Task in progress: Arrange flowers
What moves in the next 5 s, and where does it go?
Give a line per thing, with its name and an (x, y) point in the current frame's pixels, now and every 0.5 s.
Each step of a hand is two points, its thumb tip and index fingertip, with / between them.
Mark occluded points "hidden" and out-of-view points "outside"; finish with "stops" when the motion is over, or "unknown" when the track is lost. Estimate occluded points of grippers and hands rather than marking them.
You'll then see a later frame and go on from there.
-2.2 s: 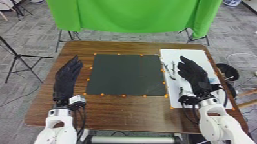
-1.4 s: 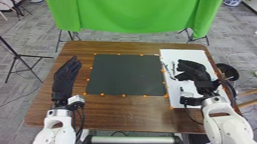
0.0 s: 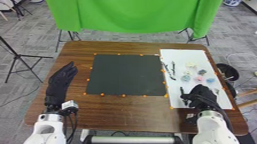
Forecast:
dark green leafy sprig: (184, 96) (184, 96) (184, 96) (184, 96) (184, 93) (174, 84) (154, 78) (132, 74) (110, 69) (104, 75) (104, 80)
left robot hand: (64, 73)/(73, 62) (64, 73)/(73, 62) (64, 73)/(73, 62) (64, 73)/(73, 62) (64, 73)/(72, 62) (57, 74)/(66, 64) (56, 75)/(65, 66) (56, 76)/(66, 67) (57, 77)/(68, 68) (62, 77)/(72, 68) (64, 76)/(74, 68)
right robot hand: (181, 96)/(192, 92) (181, 99)/(189, 96) (181, 100)/(187, 97) (181, 100)/(185, 97) (183, 97)/(187, 94) (173, 87)/(177, 84) (153, 81)/(157, 78) (133, 77)/(135, 74) (112, 73)/(114, 70) (106, 79)/(108, 75) (106, 84)/(108, 80)

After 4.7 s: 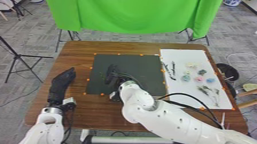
dark green leafy sprig: (104, 78) (105, 81) (105, 84) (105, 85) stops
left robot hand: (64, 76)/(73, 68) (64, 76)/(74, 68) (65, 76)/(75, 68) (65, 76)/(75, 68) (65, 76)/(75, 68) (65, 76)/(75, 68) (64, 77)/(74, 68) (61, 78)/(71, 69) (58, 79)/(68, 70) stops
right robot hand: (106, 82)/(108, 79) (106, 85)/(108, 81) (107, 88)/(109, 84) (103, 84)/(108, 84) (100, 83)/(107, 85) (98, 83)/(107, 85) (96, 80)/(106, 81) (116, 61)/(126, 61) (159, 48)/(168, 45) (178, 67)/(188, 63) (197, 85)/(208, 82)

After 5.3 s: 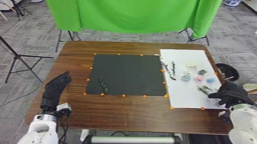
branched sprig with light green buds: (210, 95) (190, 85) (170, 75) (151, 71) (133, 76) (121, 79) (118, 81) (119, 82) (119, 82) (120, 83) (120, 84)
left robot hand: (58, 80)/(68, 72) (59, 81)/(69, 72) (60, 81)/(70, 73) (61, 81)/(71, 73) (62, 81)/(73, 72) (64, 80)/(74, 72) (65, 80)/(76, 72) stops
right robot hand: (209, 96)/(220, 93) (191, 87)/(199, 84) (172, 78)/(177, 75) (154, 75)/(157, 72) (135, 79)/(138, 76) (122, 82)/(125, 79) (118, 83)/(122, 81) (118, 83)/(122, 82) (117, 84)/(122, 82) (117, 81)/(123, 81) (116, 77)/(124, 77)

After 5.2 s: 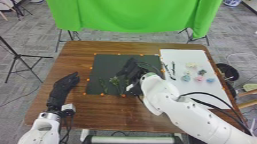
dark green forked sprig: (169, 70) hidden (169, 70) (169, 70) (169, 71) (169, 71) (166, 73) (160, 67) (153, 64) (148, 69) (143, 78)
right robot hand: (116, 75)/(125, 76) (143, 51)/(152, 46) (157, 64)/(165, 60) (162, 72)/(170, 70) (164, 73)/(170, 71) (167, 74)/(170, 72) (166, 75)/(168, 72) (163, 70)/(165, 67) (156, 65)/(159, 62) (149, 66)/(152, 64) (145, 75)/(148, 73)

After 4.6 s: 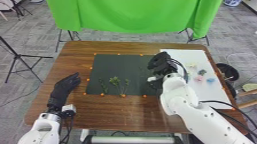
dark green forked sprig: (147, 71) (142, 80) (141, 83) (141, 84) (141, 83) (143, 82) (144, 82) stops
right robot hand: (148, 68)/(151, 66) (145, 76)/(147, 75) (143, 83)/(146, 80) (143, 85)/(146, 83) (142, 83)/(146, 83) (141, 79)/(146, 82) (142, 79)/(146, 81) (142, 78)/(147, 80) (139, 83)/(143, 83) (139, 90)/(142, 87) (141, 89)/(144, 85)

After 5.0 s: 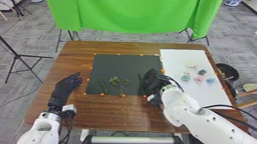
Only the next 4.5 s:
pale teal flower: (186, 78) (186, 78) (186, 78) (186, 78) (186, 78) (177, 77) (139, 68) (100, 69) (89, 77) (85, 87)
left robot hand: (69, 81)/(80, 73) (70, 80)/(80, 72) (70, 80)/(80, 72) (70, 80)/(80, 72) (70, 80)/(80, 72) (59, 79)/(70, 71) (39, 75)/(51, 70) (43, 72)/(55, 67) (50, 69)/(61, 64) (55, 67)/(67, 62)
right robot hand: (141, 89)/(144, 85) (137, 80)/(143, 79) (159, 79)/(166, 76) (181, 77)/(189, 74) (183, 83)/(188, 78) (174, 78)/(179, 75) (138, 69)/(140, 65) (99, 71)/(100, 66) (89, 79)/(88, 74) (85, 88)/(83, 84)

